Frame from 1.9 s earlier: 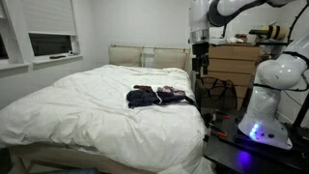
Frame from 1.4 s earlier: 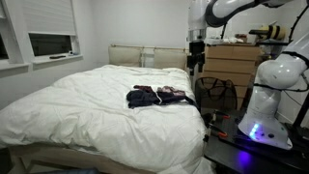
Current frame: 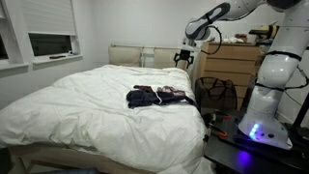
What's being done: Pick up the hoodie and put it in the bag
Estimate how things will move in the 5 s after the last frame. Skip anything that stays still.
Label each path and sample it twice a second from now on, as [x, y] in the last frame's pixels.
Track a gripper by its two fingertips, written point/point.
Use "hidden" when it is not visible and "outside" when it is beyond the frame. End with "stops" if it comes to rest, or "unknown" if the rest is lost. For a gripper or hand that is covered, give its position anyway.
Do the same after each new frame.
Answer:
gripper: [187, 68]/[176, 67] [187, 75]/[177, 73] [192, 84]/[183, 81] [193, 91]/[186, 88] [190, 97]/[184, 93] [187, 100]/[181, 96] [184, 99]/[182, 97] [179, 90]/[178, 90] [185, 78]/[184, 78] [192, 73]/[185, 72] [194, 80]/[186, 77]

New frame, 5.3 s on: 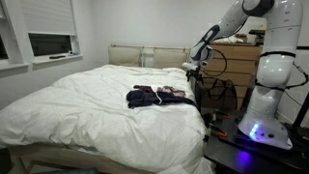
dark navy hoodie: [155, 99] [155, 99] [155, 99] [155, 99] [155, 99] [155, 99] [156, 98] [157, 98] [160, 95] [167, 90] [183, 88]
gripper: [196, 85]/[188, 82] [196, 91]/[191, 87] [195, 94]/[190, 90] [189, 98]/[185, 93] [188, 102]/[185, 98] [187, 102]/[185, 100] [186, 101]/[185, 101] [181, 93]/[181, 92] [181, 80]/[181, 79] [191, 65]/[191, 65] [211, 44]/[210, 43]

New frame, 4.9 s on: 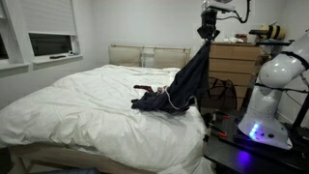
dark navy hoodie: [182, 87] [186, 90] [180, 95] [177, 114] stops
gripper: [208, 47]/[207, 47] [211, 34]/[211, 33] [187, 44]/[186, 43] [183, 56]/[178, 54] [187, 57]/[176, 54] [186, 67]/[175, 65] [183, 76]/[173, 75] [186, 85]/[175, 84] [187, 91]/[177, 91] [185, 93]/[176, 92] [183, 99]/[175, 99]

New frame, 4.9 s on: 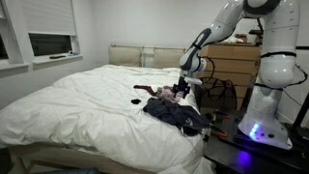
dark navy hoodie: [177, 116] [177, 116] [177, 116] [177, 116] [177, 116] [177, 115] [178, 113] [180, 103] [178, 86] [179, 70] [187, 59]
gripper: [183, 98]/[175, 98] [184, 105]/[176, 106] [185, 106]/[177, 108] [185, 108]/[177, 110] [183, 112]/[176, 112] [182, 112]/[180, 112] [186, 101]/[186, 101] [188, 81]/[188, 81] [185, 53]/[184, 53] [185, 30]/[185, 29] [194, 16]/[194, 16]

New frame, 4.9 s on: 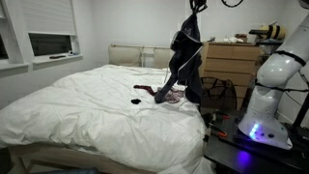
dark navy hoodie: [186, 60] [196, 55] [206, 66] [208, 73] [208, 80] [207, 87] [204, 91] [200, 95] [199, 99] stops
gripper: [193, 17]/[192, 17] [208, 12]/[207, 12] [218, 21]/[217, 21] [221, 33]/[221, 33] [224, 46]/[223, 45] [225, 61]/[224, 61] [222, 73]/[222, 73] [217, 73]/[216, 73] [212, 71]/[207, 69] [205, 68]/[197, 65] [201, 70]/[193, 67]

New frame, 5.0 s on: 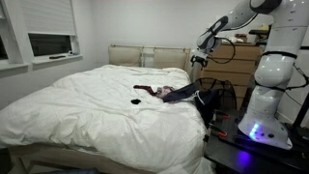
dark navy hoodie: [199, 100] [199, 100] [199, 100] [199, 100] [199, 100] [199, 100] [199, 100] [199, 99] [200, 96] [203, 92] [206, 87]
gripper: [201, 70]/[193, 67] [199, 74]/[191, 71] [196, 78]/[189, 75] [193, 81]/[188, 77] [190, 85]/[185, 81] [190, 88]/[185, 84] [191, 90]/[188, 86] [189, 88]/[188, 87] [187, 78]/[186, 78] [190, 64]/[190, 64] [204, 48]/[204, 48]

